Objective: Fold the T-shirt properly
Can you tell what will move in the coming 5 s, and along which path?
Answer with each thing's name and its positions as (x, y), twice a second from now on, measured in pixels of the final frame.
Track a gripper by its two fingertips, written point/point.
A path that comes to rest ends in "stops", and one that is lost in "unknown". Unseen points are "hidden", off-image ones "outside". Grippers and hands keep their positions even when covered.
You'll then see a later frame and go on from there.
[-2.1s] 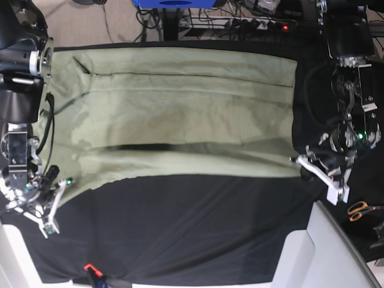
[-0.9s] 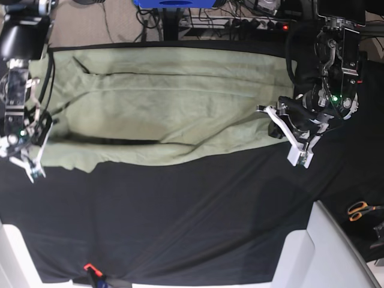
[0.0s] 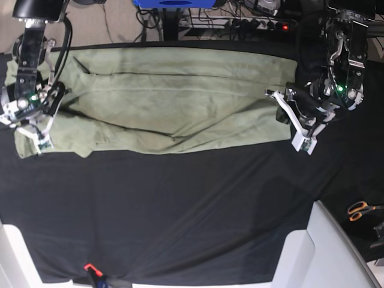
robot's left gripper: (280, 120)/(279, 120) (284, 111)/(283, 110) (287, 112)/(286, 112) (282, 107)/(280, 106) (284, 108)/(283, 107) (283, 107)/(281, 106) (279, 106)/(278, 105) (279, 102)/(278, 102) (278, 102)/(277, 101) (278, 97)/(276, 96) (294, 114)/(257, 98)
robot's right gripper: (39, 118)/(38, 118) (34, 110)/(34, 110) (44, 101)/(43, 102) (44, 91)/(43, 91) (48, 86)/(47, 86) (51, 85)/(24, 90) (45, 134)/(44, 134) (26, 138)/(26, 138) outside outside (4, 141)/(4, 141)

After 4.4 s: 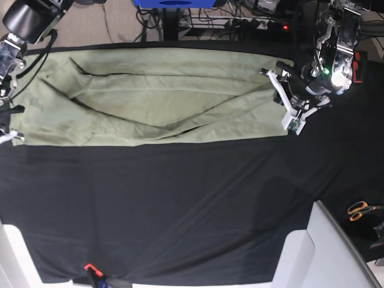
green T-shirt: (149, 96) (149, 96) (149, 96) (149, 96) (150, 95) (150, 94) (159, 95) (173, 97) (175, 98) (167, 98) (163, 98)
robot's left gripper: (277, 101)/(276, 100) (292, 107)/(263, 94) (309, 90)/(280, 86) (284, 93)/(256, 89) (281, 102)/(254, 101) (266, 100)/(264, 100) (279, 102)/(278, 102) (325, 122)/(324, 122) (233, 113)/(232, 111) (198, 103)/(197, 102) (193, 112)/(182, 104)
robot's right gripper: outside outside (8, 122)/(8, 122) (8, 122)/(8, 122) (7, 121)/(7, 121) (8, 121)/(7, 121) (87, 130)/(86, 131) (65, 129)/(65, 130) (56, 135)/(56, 135) stops

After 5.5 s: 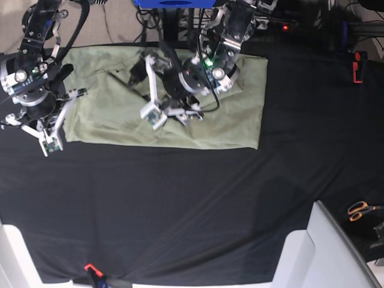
robot's left gripper: (159, 111)/(134, 87) (290, 111)/(289, 110) (343, 78)/(343, 78) (340, 70)/(340, 70) (339, 70)/(339, 70) (339, 70)/(338, 70) (339, 73)/(338, 73) (321, 75)/(320, 75) (325, 68)/(325, 68) (319, 78)/(319, 78) (239, 51)/(239, 51)
robot's right gripper: (56, 134)/(56, 134) (116, 121)/(116, 122) (195, 114)/(164, 138) (184, 124)/(165, 136) (171, 125)/(171, 126) (164, 139)/(163, 139) (166, 102)/(144, 118) (191, 71)/(168, 86) (199, 78)/(174, 92) (202, 73)/(180, 87) (100, 110)/(100, 110)

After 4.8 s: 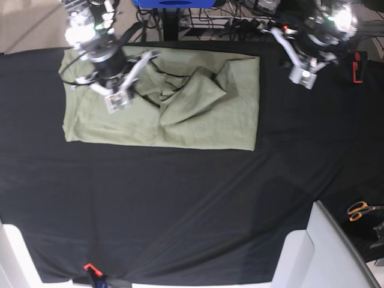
robot's left gripper: (283, 65)/(283, 65) (208, 56)/(208, 56) (202, 60)/(180, 57) (208, 73)/(185, 72) (208, 81)/(185, 80) (198, 84)/(191, 84) (183, 77)/(182, 77) (173, 75)/(172, 75) (172, 73)/(160, 68) (143, 71)/(129, 52) (147, 117)/(142, 113)
robot's right gripper: (136, 100)/(134, 100) (84, 100)/(84, 100) (82, 86)/(82, 86) (80, 85)/(80, 85) (77, 86)/(76, 86) (77, 89)/(76, 89) (76, 90)/(76, 90) (77, 90)/(76, 90) (77, 93)/(77, 93) (78, 95)/(77, 95) (77, 96)/(77, 96)

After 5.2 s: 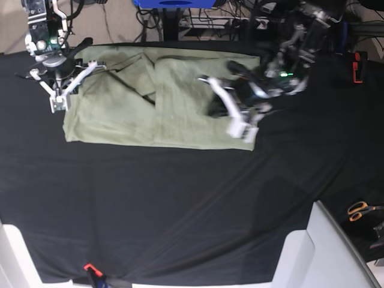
green T-shirt: (160, 98) (160, 98) (160, 98) (161, 98) (151, 99) (126, 99) (125, 100) (146, 101) (155, 102) stops
robot's left gripper: (209, 114)/(209, 114) (278, 86)/(278, 86) (307, 67)/(307, 67) (311, 67)/(311, 67) (311, 66)/(311, 66) (311, 66)/(311, 66) (311, 66)/(310, 66) (306, 64)/(306, 64) stops
robot's right gripper: (76, 96)/(76, 96) (70, 114)/(52, 115) (76, 110)/(56, 104) (115, 94)/(95, 93) (98, 96)/(96, 96) (52, 100)/(51, 100) (59, 111)/(58, 111) (115, 102)/(113, 103) (151, 113)/(149, 113) (157, 108)/(155, 108) (159, 117)/(157, 117)

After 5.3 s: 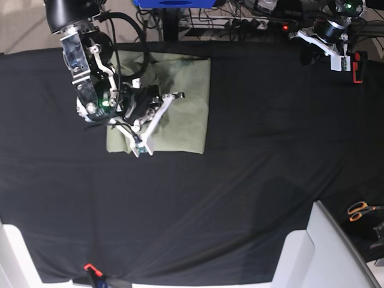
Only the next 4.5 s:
robot's left gripper: (305, 64)/(304, 64) (305, 64)/(304, 64) (305, 64)/(305, 64) (305, 64)/(305, 64) (305, 67)/(305, 67) (305, 67)/(305, 67) (303, 62)/(303, 62) (303, 63)/(303, 63) (289, 71)/(289, 71) (265, 92)/(234, 85)
robot's right gripper: (161, 113)/(159, 113) (182, 111)/(161, 114) (211, 104)/(190, 110) (186, 124)/(162, 135) (128, 101)/(128, 101) (146, 113)/(146, 113) (182, 132)/(182, 133) (180, 148)/(180, 148) (149, 166)/(148, 166) (83, 134)/(83, 134)

